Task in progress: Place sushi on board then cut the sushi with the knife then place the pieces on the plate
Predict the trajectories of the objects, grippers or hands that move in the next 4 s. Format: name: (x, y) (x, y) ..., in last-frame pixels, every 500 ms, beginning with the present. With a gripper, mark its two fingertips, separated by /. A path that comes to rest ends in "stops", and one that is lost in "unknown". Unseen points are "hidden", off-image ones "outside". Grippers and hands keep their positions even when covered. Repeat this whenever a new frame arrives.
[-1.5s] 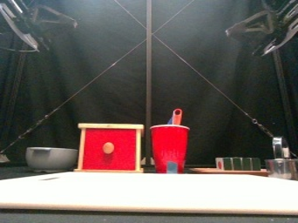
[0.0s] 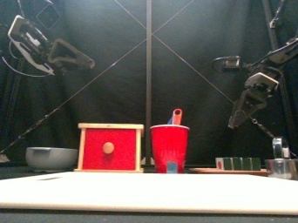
green toy sushi roll: (238, 164) (238, 164) (238, 164) (238, 164) (238, 164) (235, 151) (231, 140) (223, 138) (208, 146)
robot's left gripper: (93, 61)/(93, 61) (93, 63)/(93, 63) (93, 65)/(92, 65) (92, 66)/(92, 66) (93, 66)/(93, 65) (93, 66)/(93, 66) (93, 66)/(93, 66) (92, 67)/(92, 67) (92, 70)/(92, 69)
robot's right gripper: (233, 119)/(230, 121) (233, 144)/(229, 141) (237, 153)/(231, 151) (237, 163)/(230, 160) (237, 164)/(231, 162) (232, 150)/(229, 151) (225, 132)/(228, 139) (217, 125)/(228, 138) (189, 137)/(210, 152)

